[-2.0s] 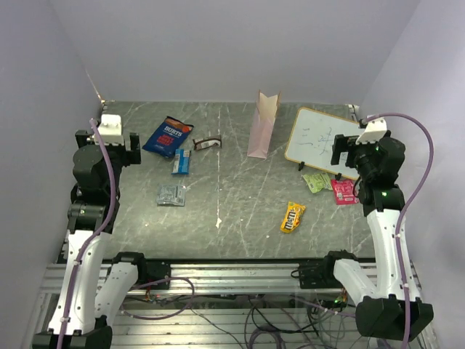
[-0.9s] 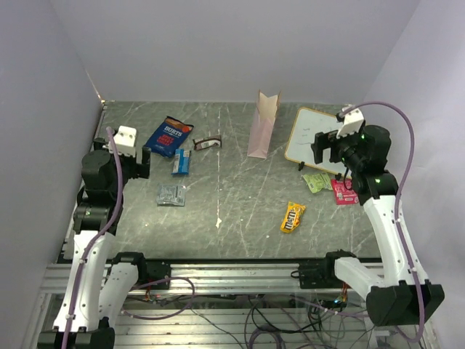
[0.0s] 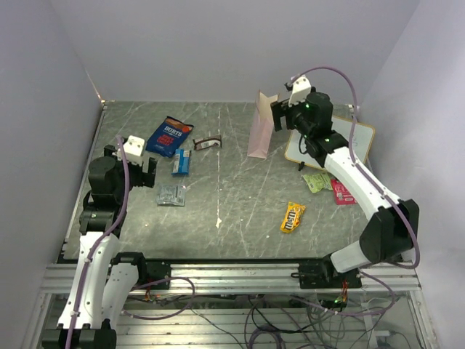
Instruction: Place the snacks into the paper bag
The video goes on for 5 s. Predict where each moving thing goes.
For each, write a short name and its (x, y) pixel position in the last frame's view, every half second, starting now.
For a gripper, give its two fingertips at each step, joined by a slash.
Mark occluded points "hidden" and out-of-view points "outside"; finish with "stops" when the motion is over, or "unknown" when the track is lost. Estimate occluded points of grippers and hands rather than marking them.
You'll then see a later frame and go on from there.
pink paper bag: (263, 127) (263, 127) (263, 127) (264, 127) (271, 132) (269, 146) (269, 155) (271, 159) stops
robot's left gripper: (126, 156)/(153, 164) (127, 156)/(154, 165) (128, 155)/(154, 165) (130, 157)/(156, 167) (133, 158)/(158, 169) (136, 160)/(160, 170) (137, 156)/(161, 165) (132, 158)/(156, 165) (127, 153)/(151, 158) (132, 146)/(152, 148) (142, 142)/(159, 143)
robot's right gripper: (274, 113)/(298, 104) (271, 104)/(290, 99) (275, 103)/(283, 101) (276, 103)/(279, 102) (281, 103)/(283, 103) (276, 118)/(277, 118) (277, 133)/(279, 132) (279, 136)/(280, 136) stops

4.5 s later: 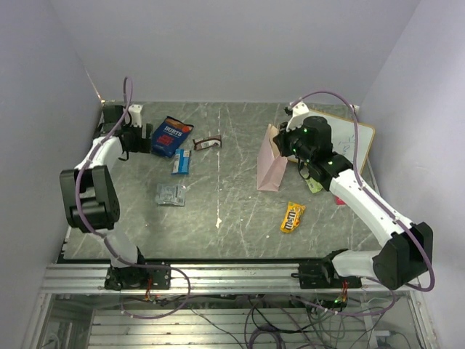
dark blue Burts crisp packet: (168, 137) (169, 136) (170, 136) (173, 136) (170, 137) (165, 166) (166, 174) (166, 174) (166, 174) (167, 168) (175, 158)
light blue snack bar: (182, 161) (182, 161) (182, 161) (182, 162) (183, 163) (190, 168) (193, 172) stops
robot's left gripper: (132, 146)/(152, 148) (142, 142)/(159, 143) (147, 145)/(161, 145) (154, 147)/(158, 147) (156, 145)/(156, 145) (148, 178)/(148, 178) (141, 158)/(154, 161) (152, 157)/(163, 159) (160, 159)/(163, 159) (164, 153)/(164, 153) (162, 127)/(162, 127)
robot's right gripper: (275, 138)/(276, 138) (278, 138)/(279, 138) (273, 142)/(274, 141) (271, 143)/(272, 143) (271, 144)/(271, 144) (271, 145)/(272, 145) (270, 149)/(271, 148) (269, 147)/(269, 146) (266, 149)/(267, 149) (266, 147)/(267, 146) (264, 141)/(264, 141)

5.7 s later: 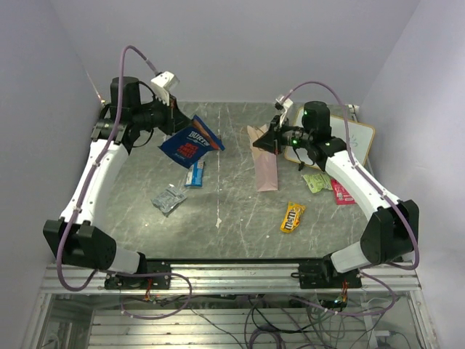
pink paper bag: (264, 159) (252, 162) (252, 163) (253, 163) (249, 165) (248, 169) (247, 170) (245, 172) (242, 177) (242, 179) (246, 176)
dark blue Burts crisp packet: (190, 142) (209, 137) (209, 136) (204, 135) (213, 125) (227, 128) (236, 133) (240, 138) (243, 143) (242, 146) (239, 145)
robot's left gripper: (193, 123)/(193, 123) (205, 111)/(205, 111) (202, 114)/(202, 114) (196, 113)/(196, 113) (204, 103)/(204, 103) (222, 105)/(222, 105) (228, 107)/(228, 107) (234, 115)/(234, 115) (237, 119)/(237, 119) (237, 126)/(237, 126) (233, 123)/(233, 123)
robot's right gripper: (253, 144)/(254, 143) (241, 145)/(241, 145) (240, 144)/(240, 143) (241, 143)/(241, 143) (239, 145)/(240, 144) (238, 150)/(238, 150) (238, 153)/(238, 153) (239, 154)/(239, 154) (241, 153)/(241, 152) (243, 155)/(244, 154) (245, 154)/(245, 153)

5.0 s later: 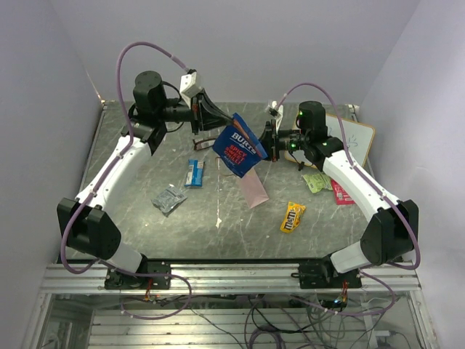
dark blue Burts crisp packet: (239, 145) (239, 140) (241, 143) (244, 150) (249, 154) (253, 153) (255, 158) (254, 162) (255, 165) (252, 167) (248, 173)
robot's left gripper: (233, 122)/(233, 122) (232, 117)/(232, 117) (237, 126)/(237, 126) (240, 132)/(240, 132) (246, 139)/(246, 139) (251, 137)/(251, 137) (252, 145)/(252, 145) (252, 149)/(252, 149) (247, 156)/(247, 156) (242, 157)/(242, 157) (234, 150)/(236, 160)
robot's right gripper: (245, 154)/(245, 154) (246, 155)/(246, 155) (251, 150)/(251, 149) (252, 149)/(253, 149) (253, 147)/(253, 146) (255, 144)/(255, 143) (255, 147)/(255, 146) (254, 149)/(255, 148) (255, 148)/(256, 147) stops

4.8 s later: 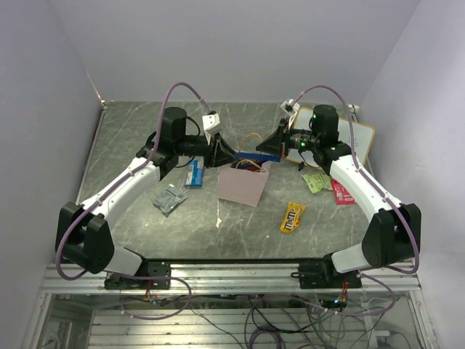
pink paper bag: (245, 180) (248, 171) (256, 152) (259, 161) (255, 163) stops
dark blue Burts crisp packet: (251, 167) (248, 170) (256, 151) (259, 159) (254, 161) stops
silver snack packet: (169, 200) (169, 200) (169, 200) (169, 200) (169, 200) (169, 200) (168, 200) (168, 199) (170, 196) (171, 190) (176, 164)
robot's left gripper: (237, 155)/(238, 160) (229, 135)/(233, 152) (208, 125)/(219, 141) (165, 125)/(186, 136) (151, 158)/(170, 168) (152, 183)/(168, 194) (153, 197)/(167, 206) (156, 199)/(166, 206) (160, 197)/(163, 200) (162, 192)/(164, 194) (169, 168)/(171, 170)
robot's right gripper: (256, 147)/(257, 147) (257, 141)/(258, 141) (262, 127)/(263, 126) (251, 146)/(252, 145) (246, 148)/(247, 147) stops

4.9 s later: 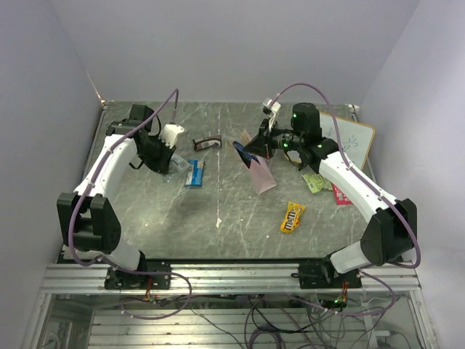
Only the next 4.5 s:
pink paper bag: (254, 163) (249, 164) (246, 166) stops
dark blue Burts crisp packet: (253, 161) (246, 164) (243, 166) stops
silver snack packet: (175, 167) (187, 146) (204, 138) (219, 150) (222, 152) (219, 153) (221, 151) (226, 156) stops
robot's left gripper: (167, 171)/(169, 173) (179, 151)/(181, 153) (195, 142)/(196, 144) (212, 158)/(213, 159) (214, 158)/(216, 159) (211, 158)/(212, 160) (213, 156)/(215, 158) (217, 157)/(220, 161) stops

